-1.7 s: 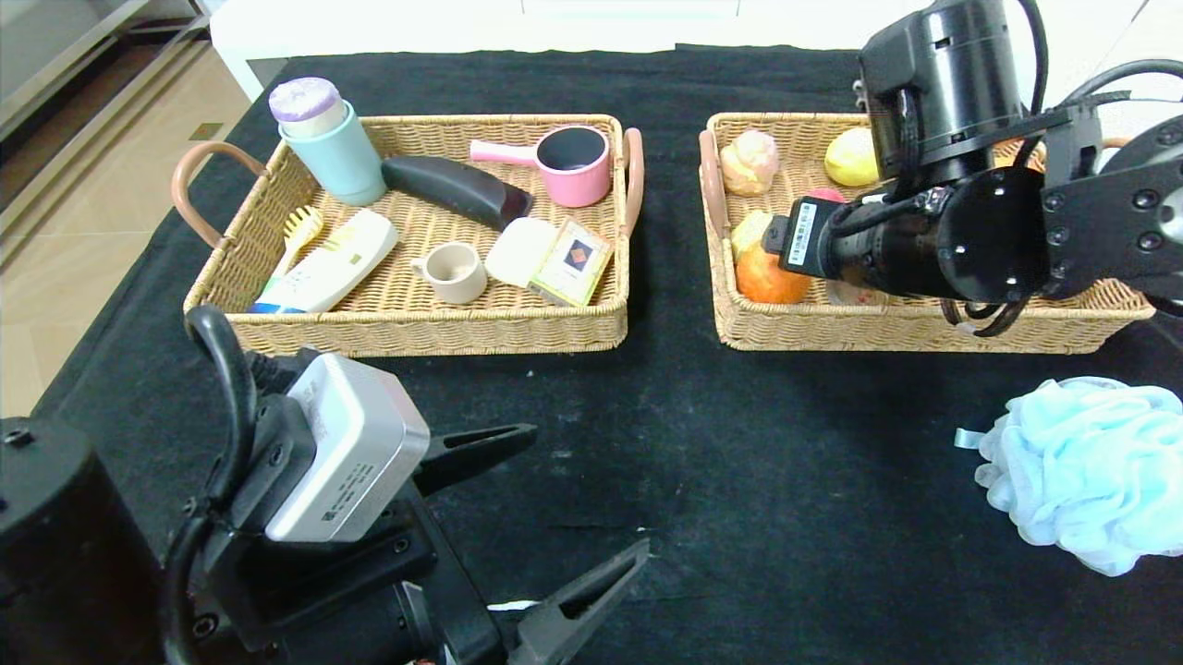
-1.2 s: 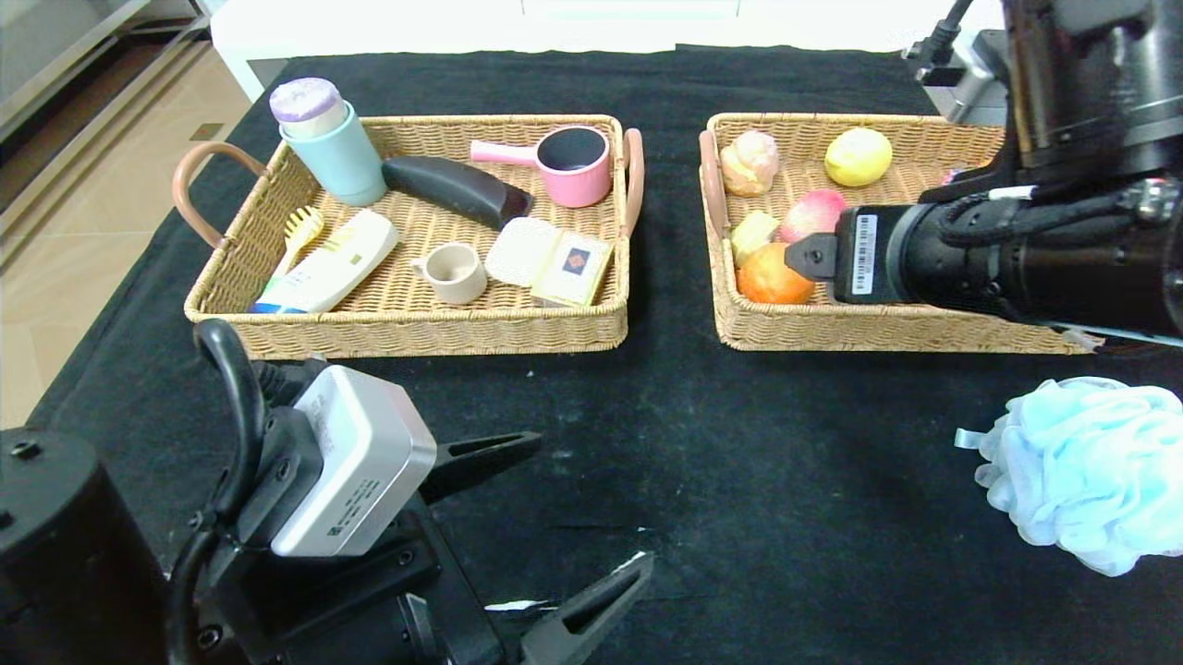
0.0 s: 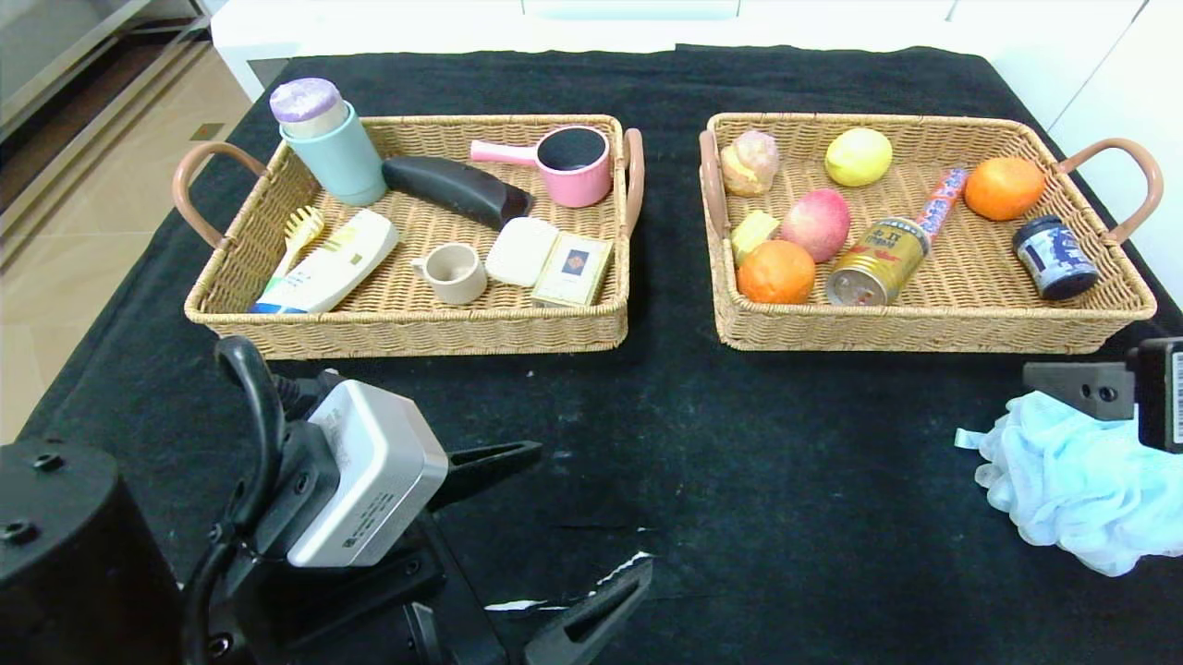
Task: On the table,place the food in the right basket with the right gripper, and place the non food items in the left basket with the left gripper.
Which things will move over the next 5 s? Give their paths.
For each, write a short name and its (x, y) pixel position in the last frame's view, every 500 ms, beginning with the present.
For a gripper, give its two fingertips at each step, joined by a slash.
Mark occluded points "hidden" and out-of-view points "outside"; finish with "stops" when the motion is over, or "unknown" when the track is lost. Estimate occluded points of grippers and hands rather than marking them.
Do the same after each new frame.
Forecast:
light blue bath pouf: (1091, 473) (1091, 473) (1091, 474) (1088, 479) (1086, 482) (1086, 485) (1085, 488) (1087, 484) (1074, 485) (1052, 485) (869, 432)
left gripper: (542, 447)/(653, 563) (546, 450)/(656, 566) (549, 452)/(656, 572) (549, 453)/(656, 573) (550, 453)/(657, 573) (550, 454)/(657, 574) (551, 454)/(658, 574) (551, 451)/(658, 568) (548, 446)/(657, 561) (544, 439)/(654, 551) (488, 386)/(601, 475)
right gripper: (1022, 373)/(1091, 323) (1033, 415)/(1103, 366) (1013, 436)/(1080, 394) (988, 450)/(1061, 412) (992, 457)/(1051, 427) (1002, 463)/(1043, 441) (1013, 469)/(1035, 454) (1034, 462)/(1052, 451) (1019, 464)/(1037, 453) (993, 466)/(1011, 457) (808, 412)/(826, 403)

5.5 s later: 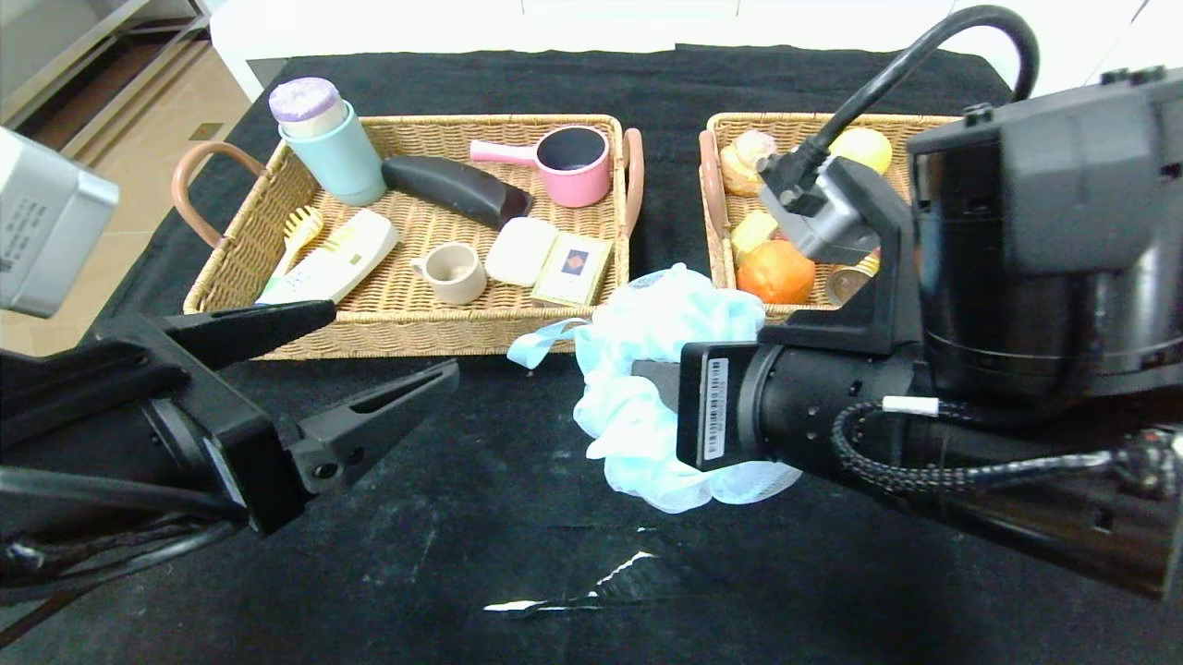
light blue bath pouf: (678, 388) (602, 413) (544, 434) (537, 436) (532, 430) (536, 420) stops
left gripper: (335, 308)/(457, 368) (313, 294)/(438, 352) (301, 286)/(428, 344) (314, 296)/(439, 357) (324, 304)/(449, 366) (333, 311)/(454, 372) (344, 323)/(464, 384) (359, 336)/(476, 399) (373, 346)/(486, 411) (382, 352)/(494, 417) (400, 358)/(510, 417)
right gripper: (632, 369)/(649, 362) (558, 397)/(574, 390) (498, 421)/(525, 411) (480, 427)/(554, 404) (465, 429)/(585, 396) (477, 439)/(609, 403) (527, 454)/(655, 410) (605, 479)/(716, 417) (675, 504)/(758, 416) (766, 503)/(824, 396) (817, 494)/(866, 381)

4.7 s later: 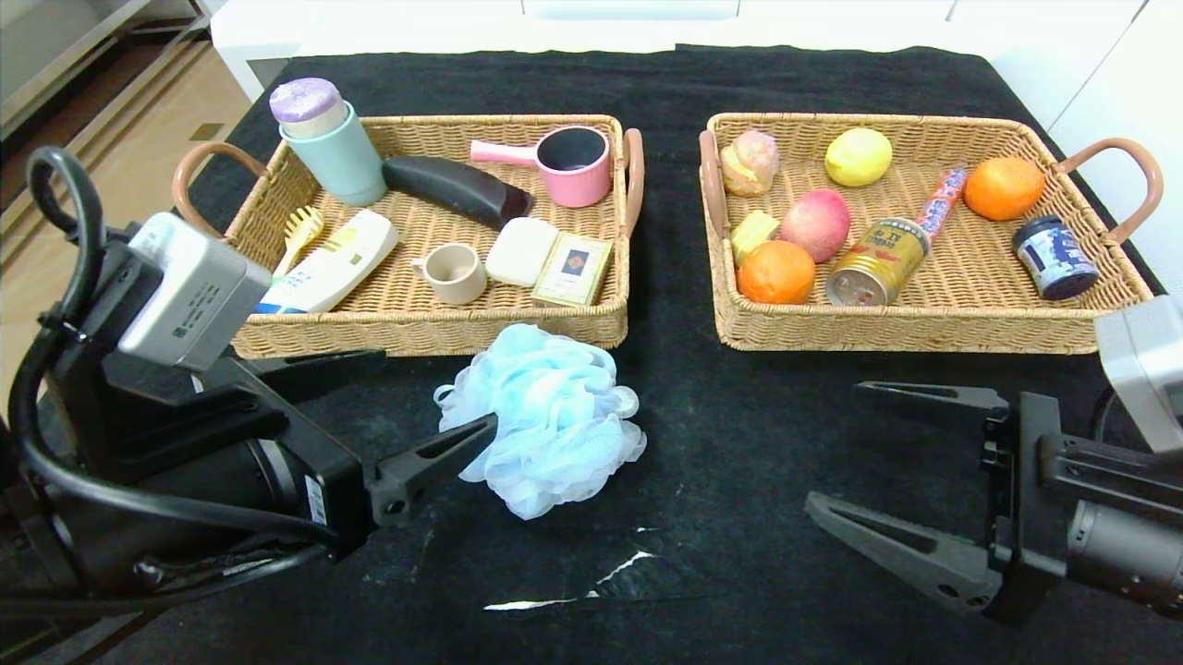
light blue bath pouf: (542, 419) (542, 419) (543, 419) (548, 422) (546, 426) (540, 430) (538, 430) (529, 420) (519, 408) (503, 386) (464, 317)
left gripper: (386, 355)/(497, 419) (416, 360)/(524, 414) (499, 349)/(588, 388) (517, 374)/(593, 407) (525, 395)/(597, 423) (542, 411)/(578, 427) (550, 417)/(572, 427) (542, 409)/(563, 418) (533, 399)/(553, 409) (518, 378)/(539, 387) (478, 307)/(503, 316)
right gripper: (808, 501)/(856, 386) (825, 490)/(875, 377) (832, 495)/(882, 375) (828, 498)/(876, 379) (823, 500)/(871, 382) (816, 516)/(862, 391) (809, 522)/(856, 396) (804, 529)/(852, 402) (800, 537)/(847, 407) (795, 545)/(842, 413) (790, 552)/(838, 419)

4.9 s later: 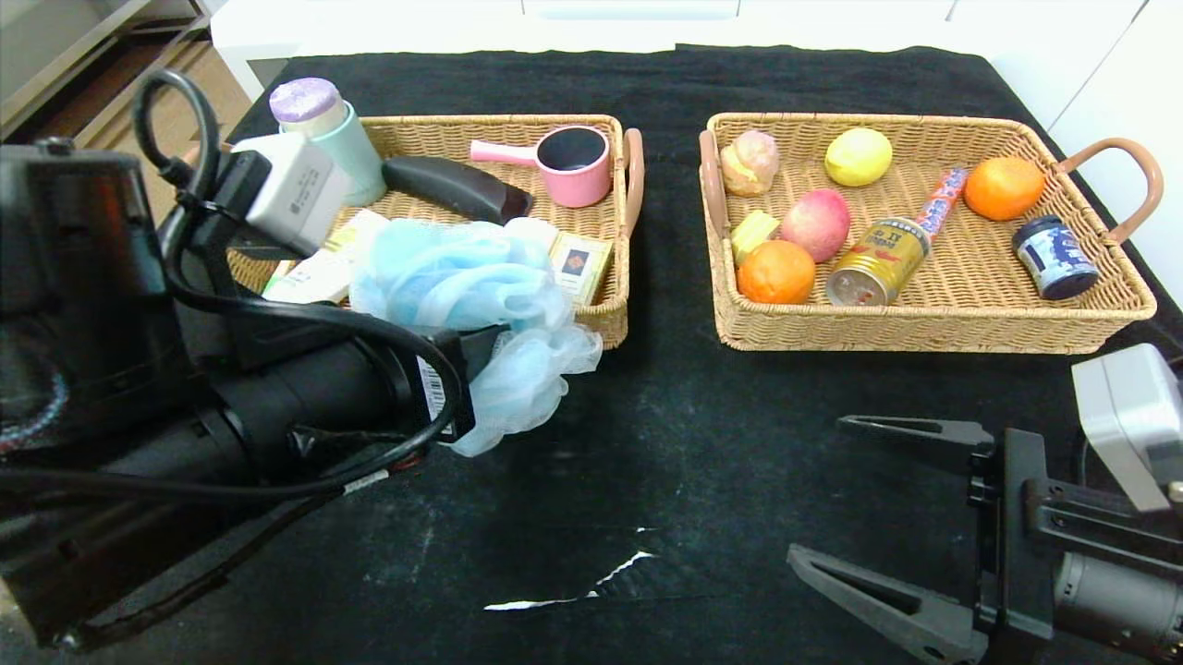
light blue bath pouf: (471, 329) (414, 239) (442, 212) (477, 189) (508, 173) (518, 206) (525, 229) stops
left gripper: (486, 320)/(510, 329) (429, 223)/(453, 234) (455, 196)/(478, 206) (486, 174)/(508, 183) (515, 158)/(535, 165) (501, 163)/(551, 178) (477, 161)/(559, 186) (465, 165)/(552, 196) (356, 191)/(464, 231) (89, 269)/(230, 315) outside
right gripper: (789, 552)/(837, 419) (791, 547)/(839, 414) (803, 544)/(851, 406) (815, 542)/(863, 398) (827, 539)/(875, 391) (833, 538)/(881, 388) (836, 535)/(884, 385) (842, 529)/(888, 380) (876, 508)/(926, 365) (1015, 477)/(1077, 361) outside

